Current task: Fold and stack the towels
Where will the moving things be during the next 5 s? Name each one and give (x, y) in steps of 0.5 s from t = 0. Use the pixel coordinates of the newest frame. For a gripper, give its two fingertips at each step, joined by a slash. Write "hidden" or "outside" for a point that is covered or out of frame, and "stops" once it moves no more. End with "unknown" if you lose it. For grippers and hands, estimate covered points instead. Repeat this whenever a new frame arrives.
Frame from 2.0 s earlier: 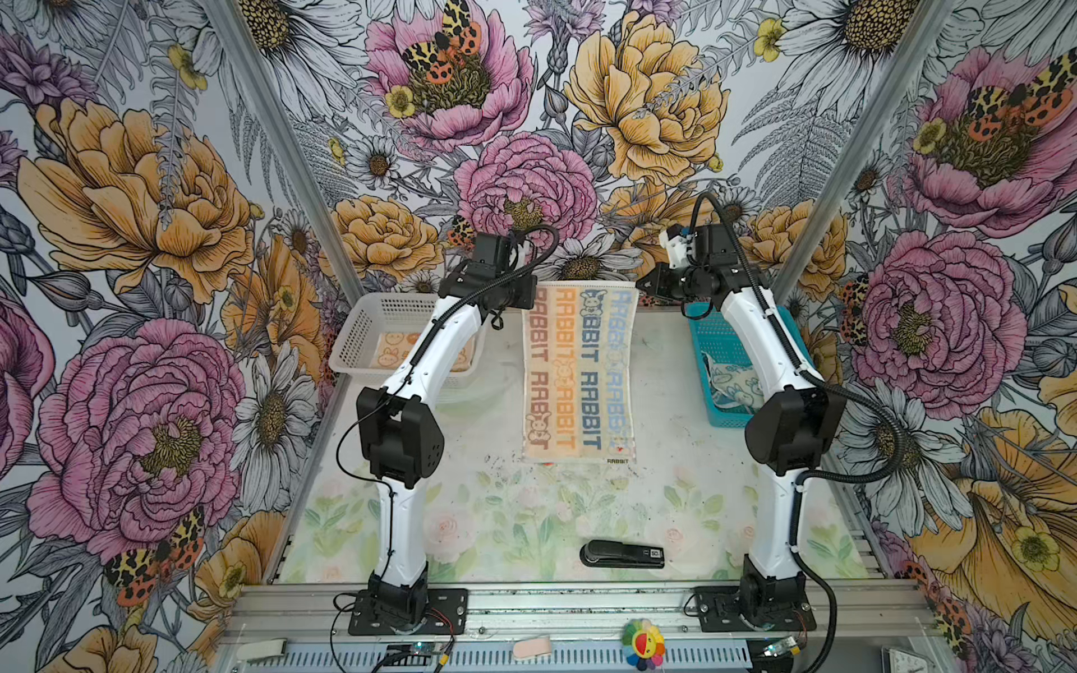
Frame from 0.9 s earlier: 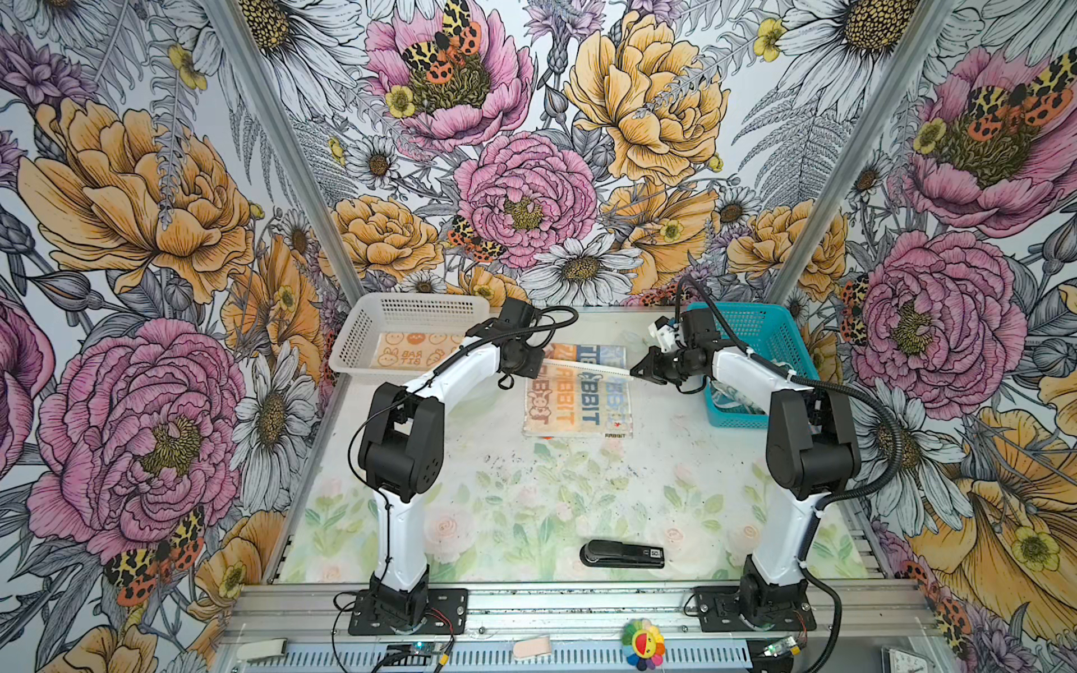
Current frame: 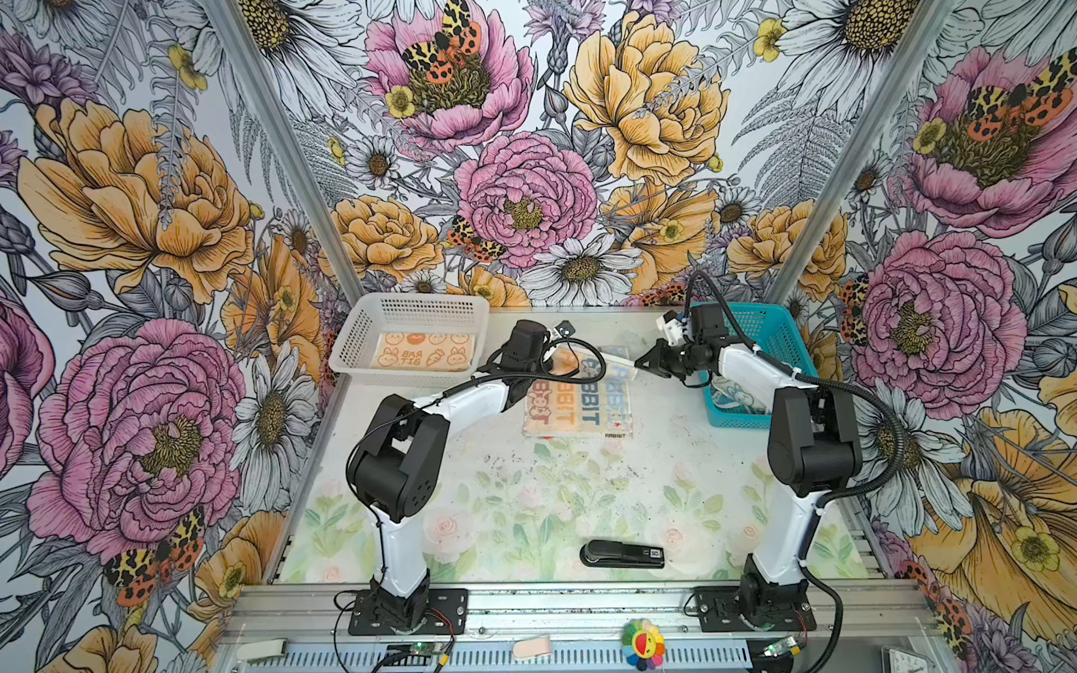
left gripper: (560, 335)/(560, 338) (559, 352)/(559, 356) (560, 386)/(560, 389) (562, 399)/(562, 403) (563, 410)/(564, 413) (562, 403)/(565, 409) (558, 374)/(563, 387) (554, 346)/(561, 365) (550, 333)/(558, 355) stops
right gripper: (636, 362)/(636, 365) (638, 369)/(638, 372) (636, 398)/(636, 402) (634, 411)/(634, 414) (632, 420)/(632, 424) (627, 416)/(630, 420) (619, 395)/(627, 402) (610, 374)/(624, 383) (600, 360)/(618, 370) (588, 353)/(609, 362) (592, 346)/(612, 355)

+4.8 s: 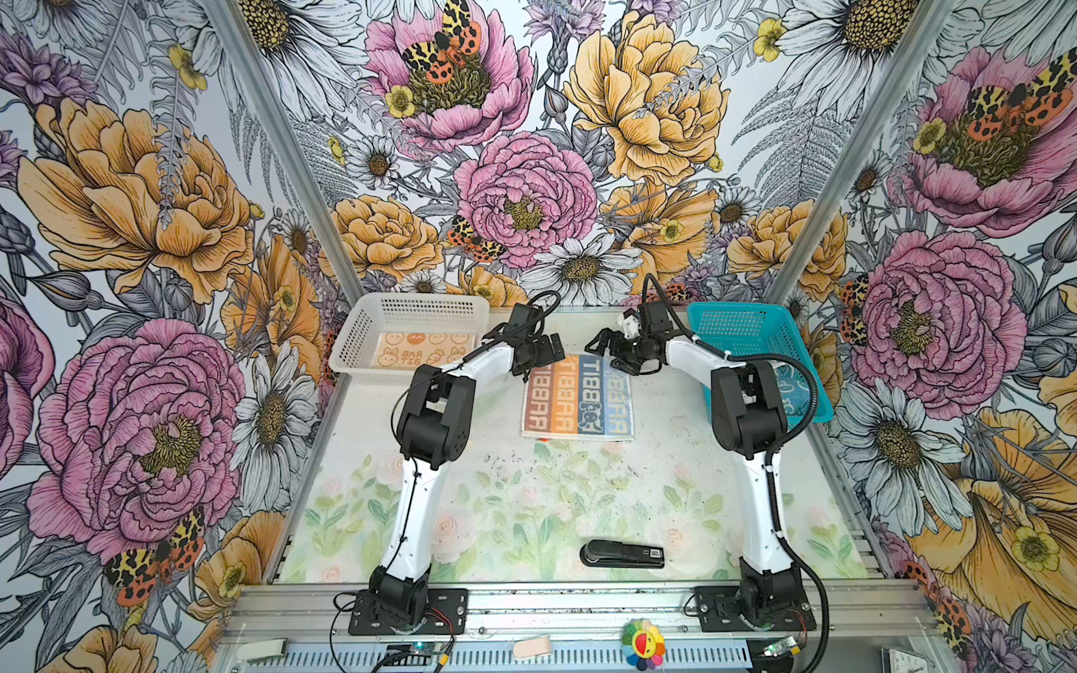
left gripper: (557, 335)/(564, 357) (555, 336)/(562, 358) (557, 338)/(561, 359) (559, 339)/(561, 360) (558, 340)/(558, 360) (547, 342)/(548, 362) (541, 346)/(543, 363) (538, 350)/(538, 362) stops
right gripper: (584, 348)/(604, 358) (601, 343)/(621, 352) (607, 347)/(623, 355) (614, 352)/(626, 359) (620, 355)/(628, 362) (623, 357)/(629, 363) stops

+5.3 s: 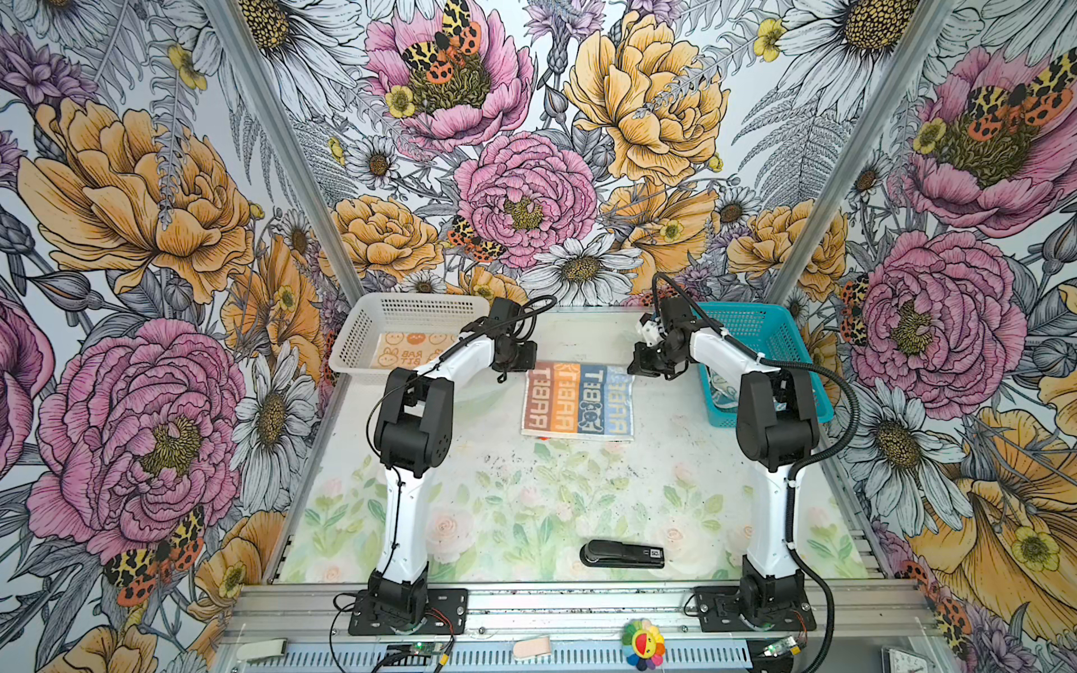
left gripper: (532, 362)/(532, 365) (531, 383)/(531, 387) (531, 398)/(531, 402) (532, 403)/(532, 407) (532, 409)/(532, 413) (532, 408)/(532, 411) (535, 412)/(535, 415) (535, 411)/(535, 417) (546, 385)/(547, 403) (556, 388)/(562, 411) (552, 391)/(563, 413)
right gripper: (629, 370)/(631, 372) (631, 394)/(632, 396) (630, 414)/(632, 416) (629, 420)/(631, 421) (631, 422)/(632, 423) (631, 418)/(633, 420) (633, 427)/(634, 429) (629, 427)/(636, 431) (621, 415)/(637, 422) (604, 423)/(625, 431) (595, 425)/(617, 435)

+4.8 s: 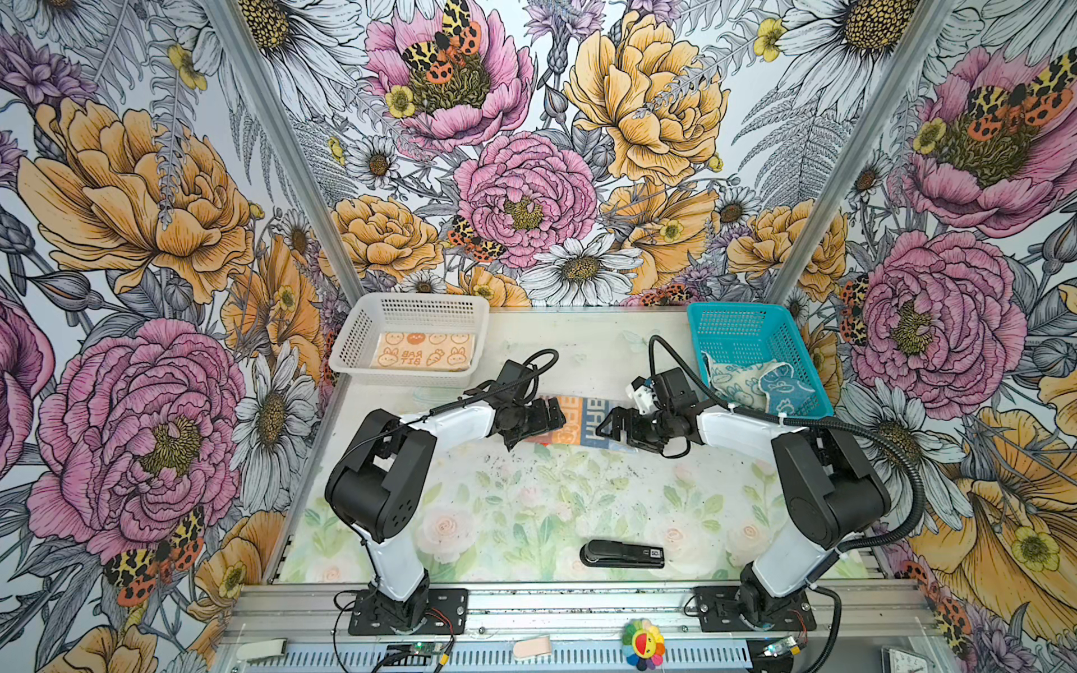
left gripper: (554, 400)/(562, 424) (550, 376)/(564, 396) (549, 367)/(568, 383) (548, 366)/(569, 379) (544, 365)/(566, 377) (542, 372)/(564, 384) (538, 387)/(560, 400) (536, 391)/(557, 405) (537, 383)/(554, 400) (539, 368)/(549, 389) (539, 381)/(546, 400)
right gripper: (596, 432)/(618, 441) (595, 414)/(616, 425) (592, 396)/(613, 410) (591, 388)/(612, 404) (600, 390)/(622, 405) (601, 402)/(624, 415) (584, 426)/(608, 439) (592, 432)/(617, 447) (611, 427)/(636, 443) (611, 417)/(633, 432) (604, 417)/(624, 432)

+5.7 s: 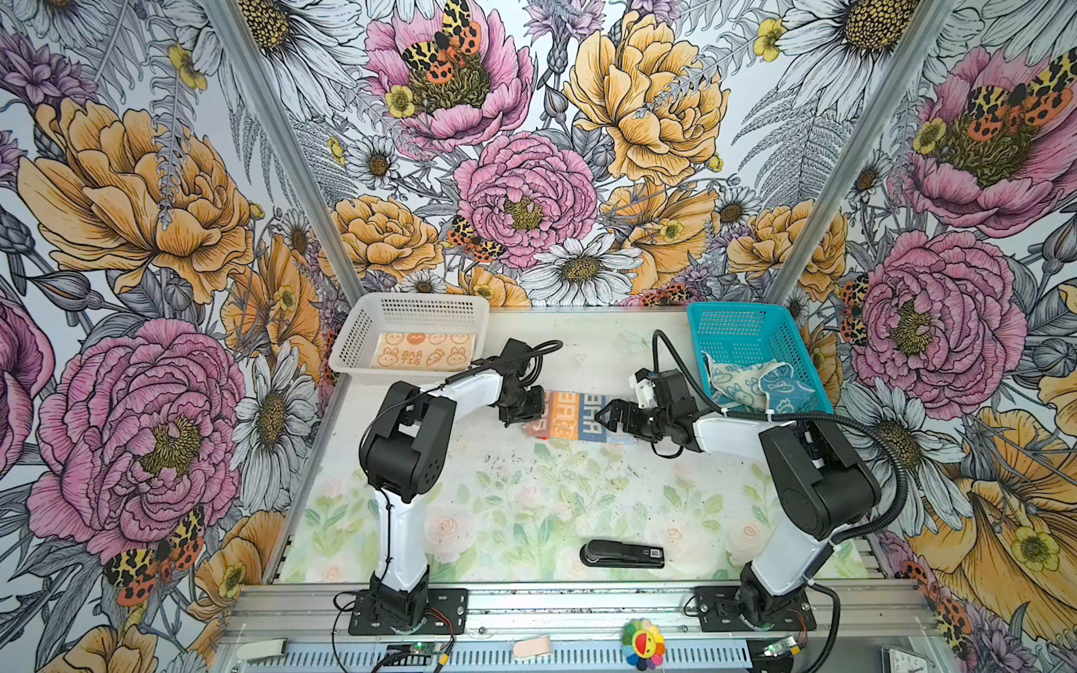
striped towel with RABBIT lettering: (576, 417) (562, 398) (525, 361) (489, 339) (462, 330) (446, 338) (440, 342) (434, 344) (426, 347) stops
left gripper: (540, 399)/(540, 416) (528, 381)/(529, 387) (496, 346)/(499, 348) (459, 335)/(463, 336) (432, 330)/(435, 332) (418, 335)/(422, 337) (414, 332)/(417, 334) (406, 331)/(409, 333) (399, 336)/(410, 338) (399, 335)/(414, 336) (441, 303)/(459, 308)
right gripper: (594, 417)/(612, 431) (594, 408)/(612, 422) (580, 374)/(599, 388) (544, 361)/(564, 377) (520, 353)/(541, 370) (514, 353)/(535, 369) (513, 353)/(533, 368) (512, 353)/(533, 368) (512, 354)/(532, 369) (513, 360)/(533, 374) (581, 334)/(596, 351)

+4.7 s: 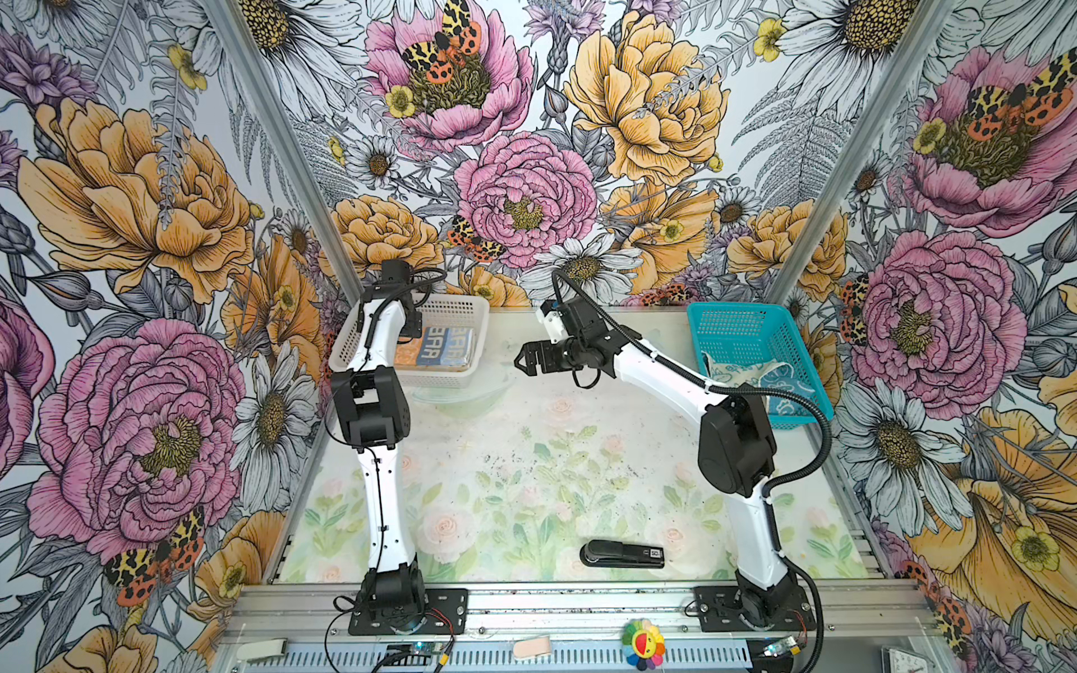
cream towel with blue pattern: (756, 385) (756, 385) (756, 385) (756, 385) (754, 385) (753, 385) (752, 385) (738, 367) (691, 333) (598, 340) (587, 400)
left gripper: (399, 335)/(416, 335) (469, 281)/(488, 289) (631, 310)/(634, 330) (663, 326)/(656, 353) (663, 329)/(653, 358) (662, 337)/(650, 366) (660, 343)/(647, 372) (642, 332)/(631, 359) (597, 308)/(592, 334) (544, 311)/(543, 339) (532, 342)/(533, 367)
right gripper: (513, 362)/(533, 375) (626, 316)/(638, 335) (740, 355)/(754, 365) (727, 377)/(745, 392) (727, 373)/(744, 388) (725, 372)/(740, 385) (724, 372)/(734, 381) (719, 349)/(724, 354) (697, 299)/(700, 303) (637, 295)/(641, 299) (616, 367)/(629, 374)

